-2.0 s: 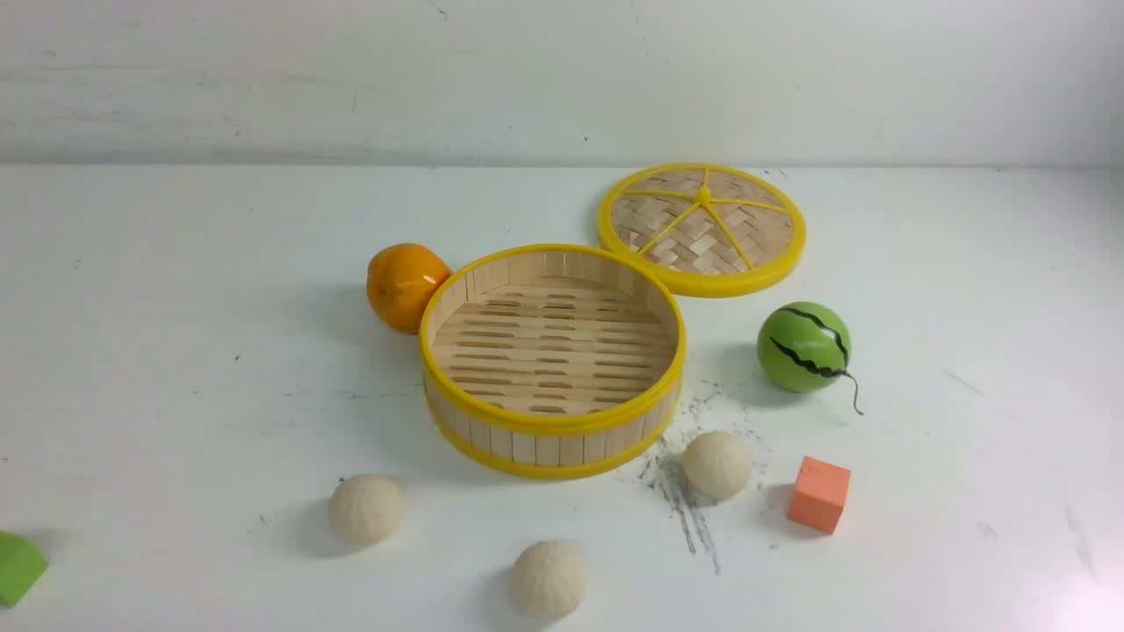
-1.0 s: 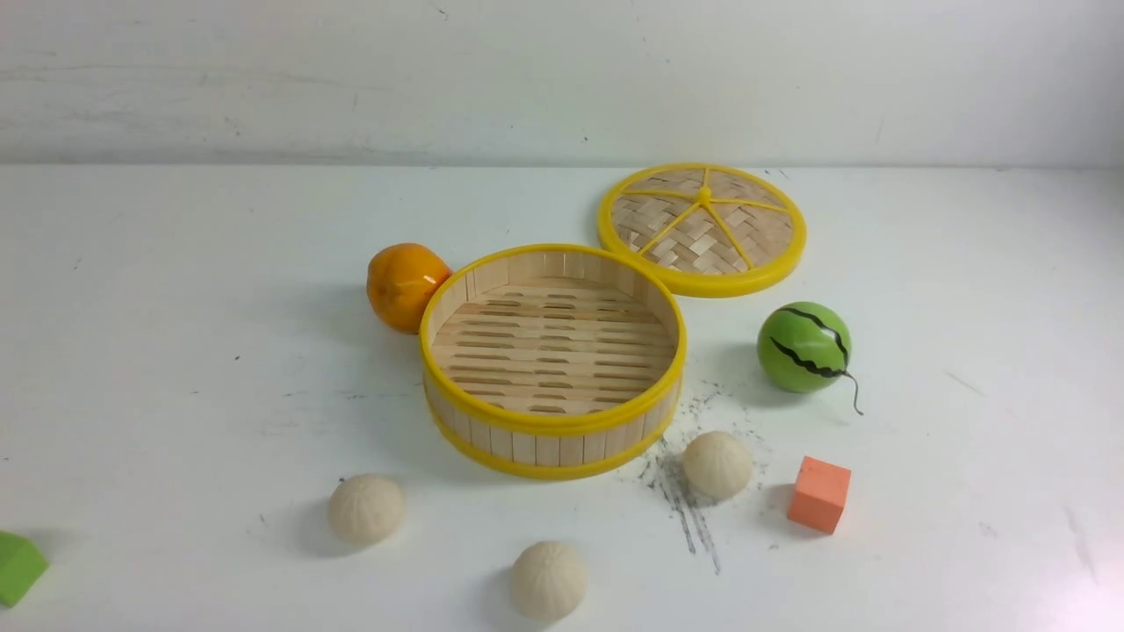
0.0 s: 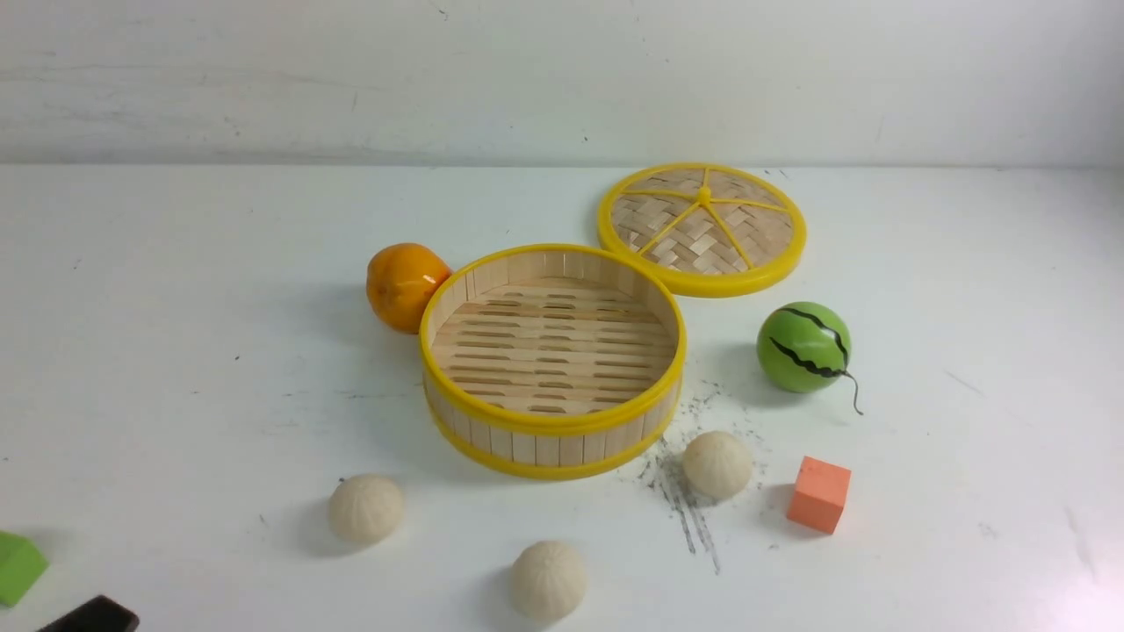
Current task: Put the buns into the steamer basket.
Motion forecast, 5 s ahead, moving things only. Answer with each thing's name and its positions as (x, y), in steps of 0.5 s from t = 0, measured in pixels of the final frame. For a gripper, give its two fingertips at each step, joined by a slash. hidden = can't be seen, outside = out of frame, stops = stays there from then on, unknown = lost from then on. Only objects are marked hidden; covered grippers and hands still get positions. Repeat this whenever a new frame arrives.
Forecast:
white bun: (365, 507) (365, 507) (365, 507) (364, 508) (374, 463) (456, 277) (503, 330) (515, 353) hidden hidden (506, 355)
white bun: (548, 579) (548, 579) (548, 579) (548, 579) (548, 579) (548, 579) (548, 579) (548, 579) (548, 579) (552, 555) (574, 432)
robot's left gripper: outside/(122, 620) outside (209, 488)/(210, 489) (341, 479)/(406, 509) (356, 492)/(382, 502) (478, 215)/(480, 216) (475, 353)/(527, 366) (439, 186)/(522, 196) (531, 320)/(617, 350) (513, 518)/(590, 547) (553, 534)/(568, 540)

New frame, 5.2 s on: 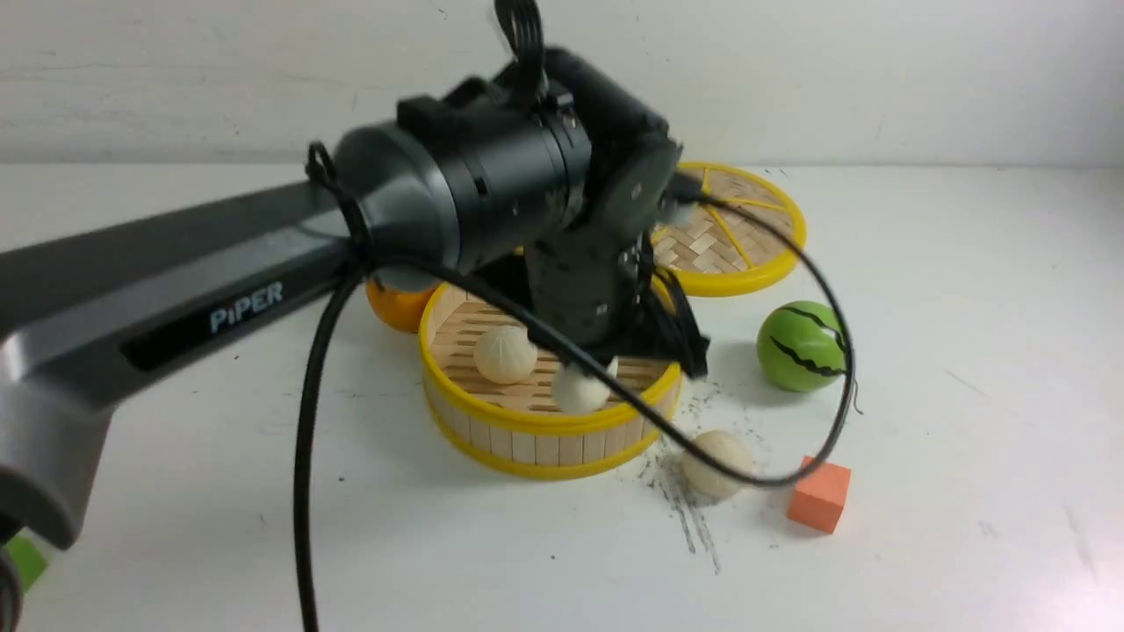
white bun: (583, 383) (584, 365) (584, 352) stops
white bun: (717, 463) (717, 463) (717, 463) (717, 463) (717, 463) (717, 463) (717, 463) (717, 463) (717, 463) (717, 463) (713, 421)
robot's left gripper: (588, 360)/(590, 360) (570, 321)/(602, 331) (535, 280)/(605, 302) (341, 48)/(393, 53) outside/(2, 307) outside outside outside outside stops
robot's right gripper: outside outside outside outside outside outside outside outside (906, 435)/(907, 434) (728, 458)/(766, 430) (716, 455)/(736, 440)

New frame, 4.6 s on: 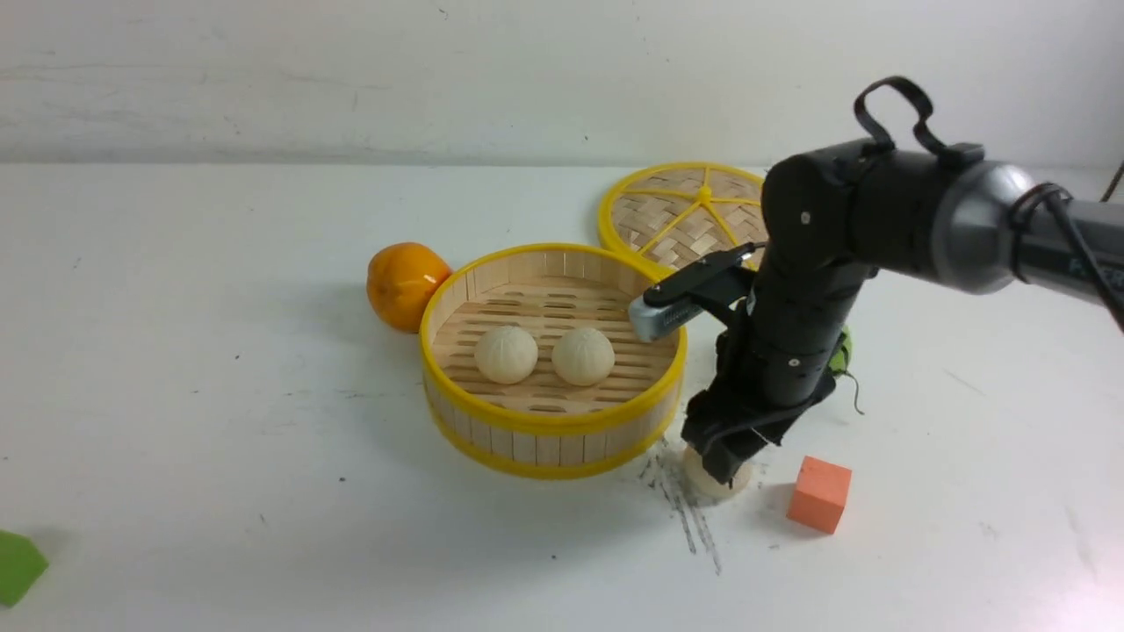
white bun: (717, 463) (712, 411) (635, 390) (553, 387) (559, 402) stops
robot's right gripper: (717, 468)/(762, 435) (725, 436)/(729, 432) (606, 310)/(610, 308) (539, 389)/(566, 368) (561, 351)/(611, 316) (737, 156)/(741, 154) (862, 243)/(863, 243) (903, 302)/(905, 301) (1056, 338)/(1056, 338) outside outside

